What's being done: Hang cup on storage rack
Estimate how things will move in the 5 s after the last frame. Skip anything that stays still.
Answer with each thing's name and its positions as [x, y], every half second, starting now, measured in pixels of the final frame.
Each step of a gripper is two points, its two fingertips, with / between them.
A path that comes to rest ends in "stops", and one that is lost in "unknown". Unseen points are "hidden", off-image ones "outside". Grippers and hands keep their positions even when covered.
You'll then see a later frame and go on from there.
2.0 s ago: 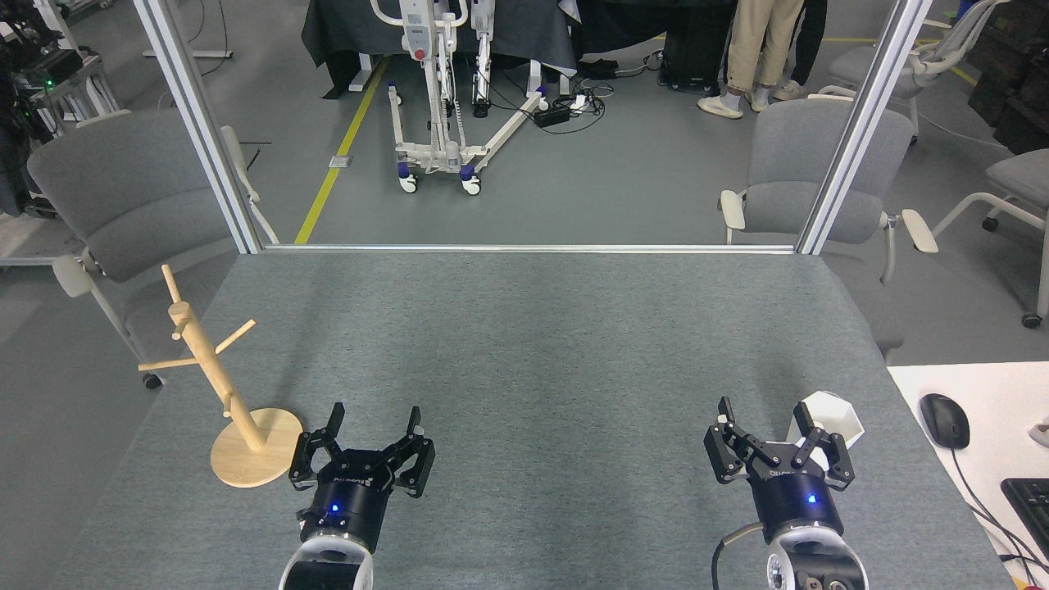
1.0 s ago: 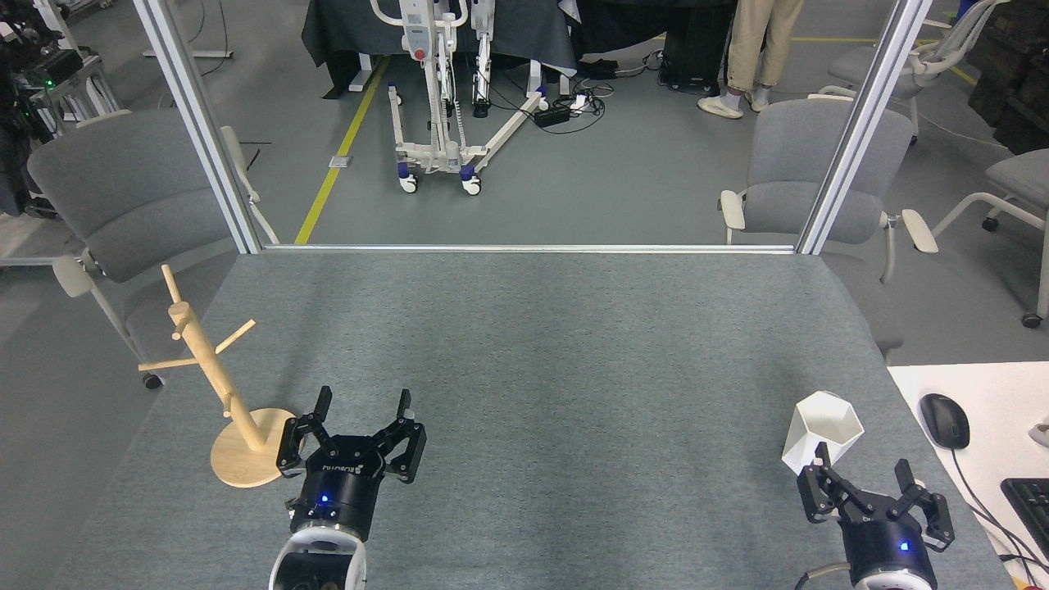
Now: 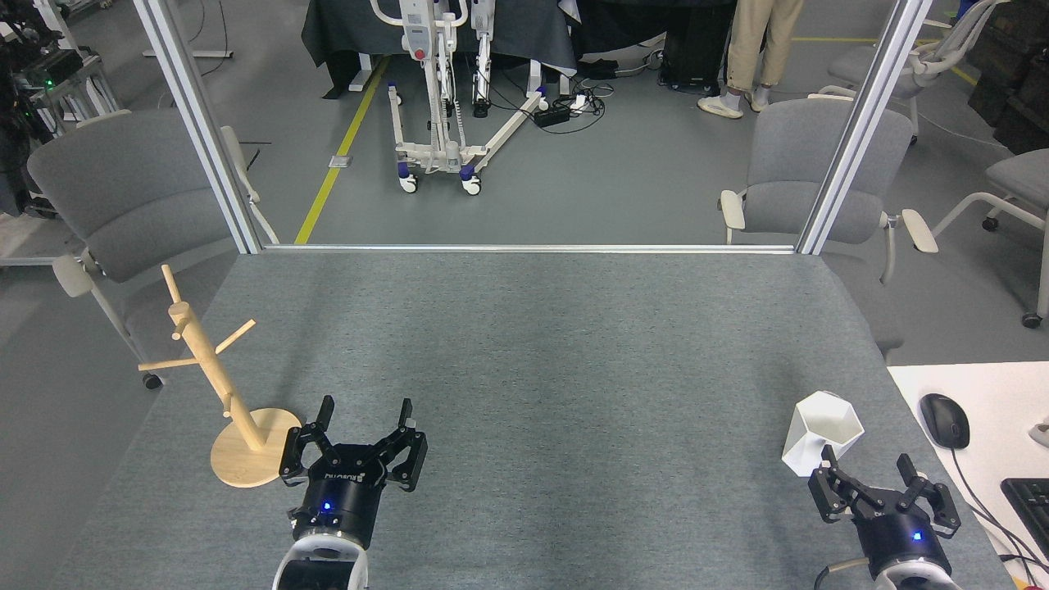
robot's right gripper: [897, 460]/[827, 455] [883, 450]/[814, 447] [864, 434]/[797, 432] [862, 430]/[796, 427] [867, 431]/[801, 428] [868, 433]/[803, 430] [860, 434]/[795, 433] [864, 429]/[799, 429] [865, 429]/[800, 428] [863, 424]/[798, 423] [856, 424]/[791, 423]

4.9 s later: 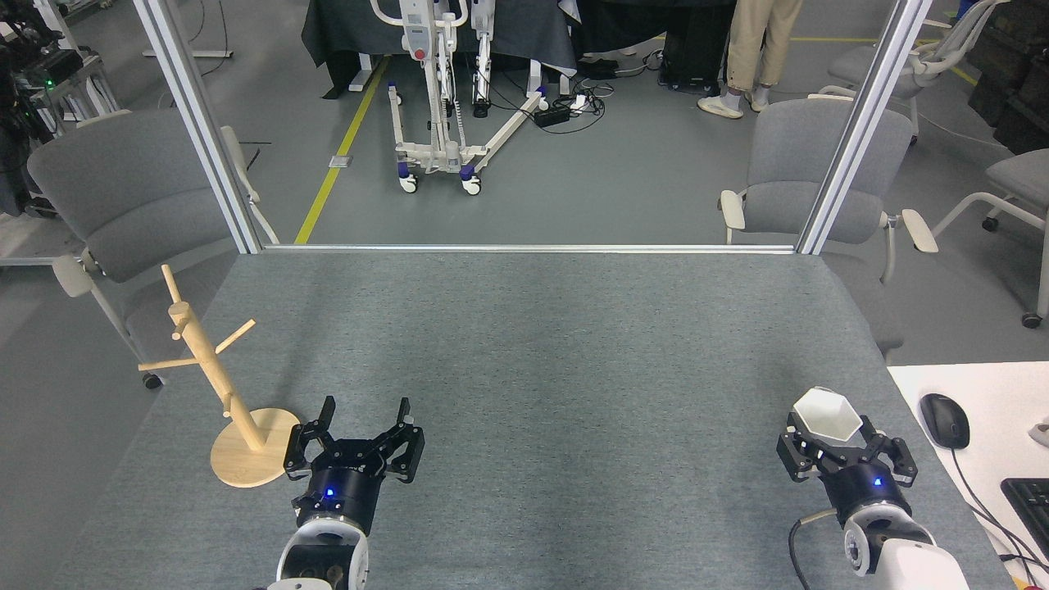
white hexagonal cup: [819, 428] [818, 428] [818, 428] [818, 428] [817, 429] [816, 429] [816, 429] [816, 429] [813, 428] [808, 424] [834, 391]
robot's right gripper: [856, 423]/[792, 423] [852, 417]/[787, 417] [845, 417]/[780, 418] [852, 416]/[787, 416] [844, 418]/[781, 419] [842, 413]/[779, 414] [842, 409]/[780, 410] [841, 414]/[779, 415] [819, 408]/[796, 408] [801, 408]/[801, 408] [840, 361]/[840, 361]

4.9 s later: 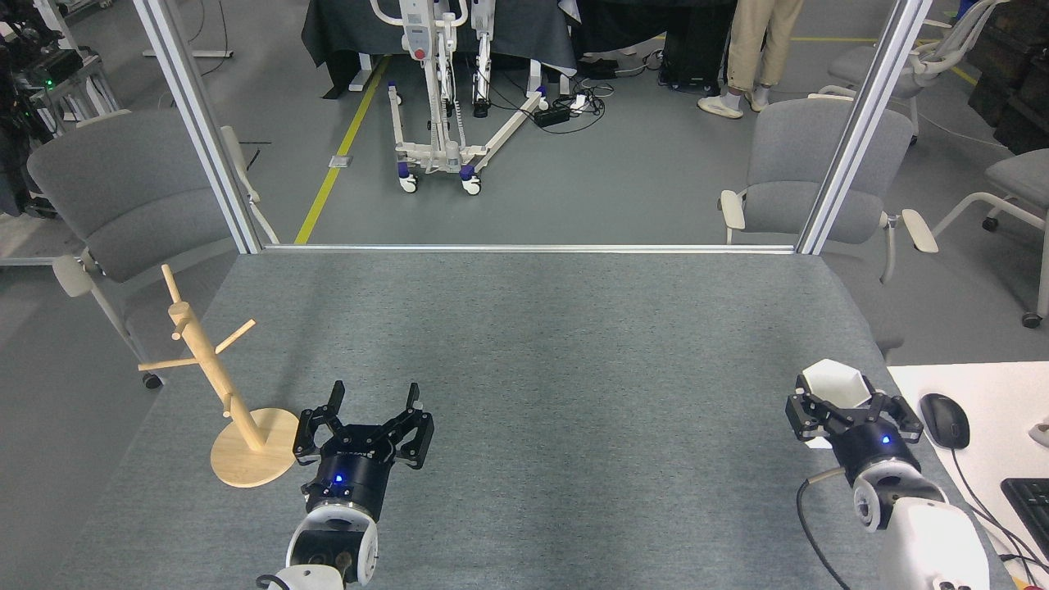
white hexagonal cup: [829, 402] [856, 341] [780, 316] [711, 310] [670, 318] [648, 339] [635, 347] [619, 350] [611, 354] stops
robot's left gripper: [333, 379]/[402, 379] [337, 377]/[406, 377] [438, 386]/[508, 408] [547, 372]/[612, 413] [593, 340]/[654, 391] [613, 347]/[667, 403] [620, 365]/[671, 421] [595, 345]/[646, 393] [550, 350]/[600, 394] [565, 349]/[615, 394] [590, 338]/[643, 383]
robot's right gripper: [827, 377]/[827, 377] [866, 298]/[866, 298] [787, 301]/[787, 301] [706, 275]/[706, 275] [677, 288]/[677, 288] [645, 317]/[645, 317] [627, 325]/[627, 325] [618, 338]/[618, 338] [612, 335]/[612, 335] [614, 342]/[614, 342] [616, 345]/[616, 345]

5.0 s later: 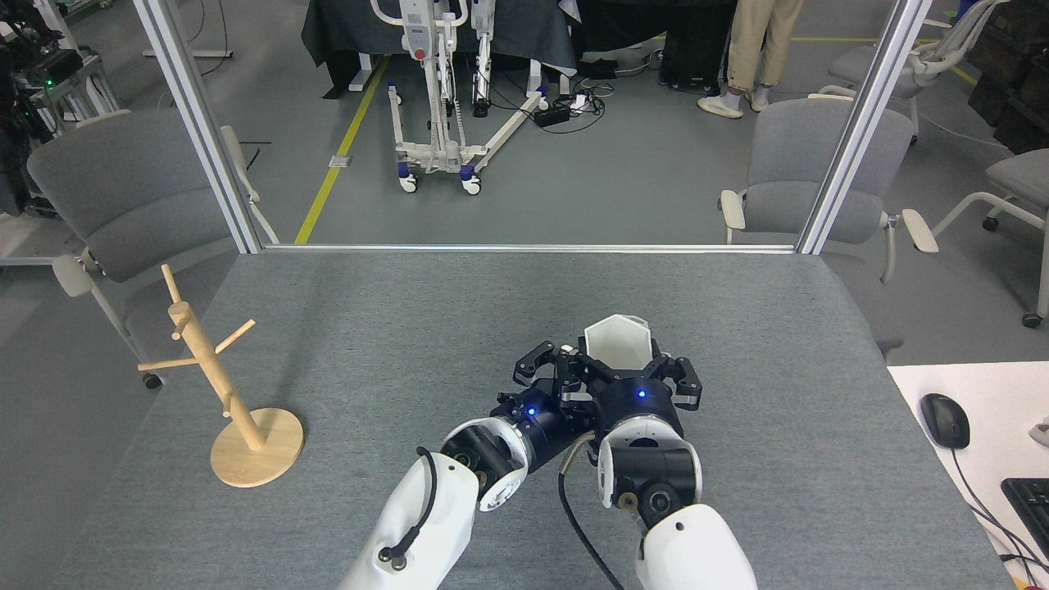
white hexagonal cup: [615, 361] [605, 361] [601, 363] [601, 362] [599, 364] [572, 367] [439, 395] [284, 429] [155, 436] [100, 417] [112, 399]
robot's left gripper: [590, 338]/[643, 383] [587, 348]/[630, 381] [615, 363]/[615, 363] [614, 365]/[614, 365] [613, 364]/[613, 364] [591, 371]/[591, 371] [444, 365]/[444, 365] [311, 417]/[311, 417] [147, 429]/[147, 429] [113, 402]/[113, 402] [120, 391]/[120, 391]
robot's right gripper: [616, 345]/[616, 345] [607, 344]/[607, 344] [600, 352]/[600, 352] [635, 369]/[561, 370] [630, 317]/[554, 316] [802, 295]/[737, 262] [897, 368]/[832, 346] [886, 422]/[813, 417] [876, 436]/[801, 435] [869, 445]/[797, 444] [858, 443]/[788, 442]

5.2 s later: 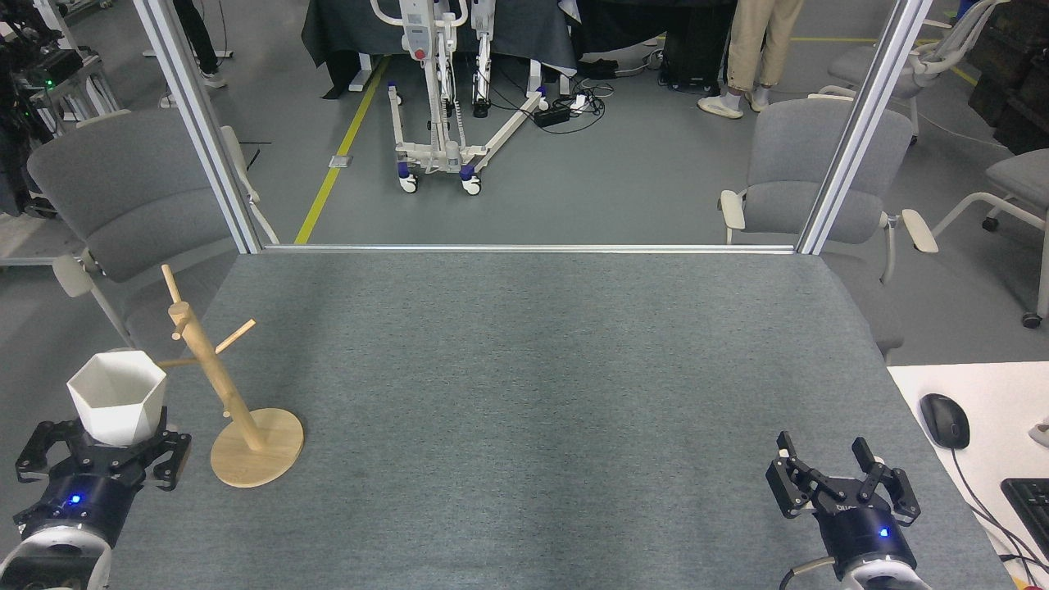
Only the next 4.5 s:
white hexagonal cup: [120, 398] [142, 397] [168, 403] [178, 404] [186, 403] [212, 410] [202, 417] stops
robot's left gripper: [124, 391]/[124, 391] [142, 390]/[142, 390] [154, 396]/[177, 399] [142, 406]/[215, 417] [171, 420]/[242, 428] [232, 436]/[299, 445] [329, 447]/[391, 455] [425, 365]/[488, 378] [422, 368]/[490, 381] [415, 372]/[484, 385]
robot's right gripper: [853, 443]/[784, 441] [849, 440]/[781, 438] [849, 445]/[781, 442] [850, 446]/[782, 443] [849, 445]/[781, 442] [853, 449]/[785, 447] [863, 455]/[794, 453] [850, 392]/[781, 393] [836, 391]/[769, 388] [829, 401]/[761, 397]

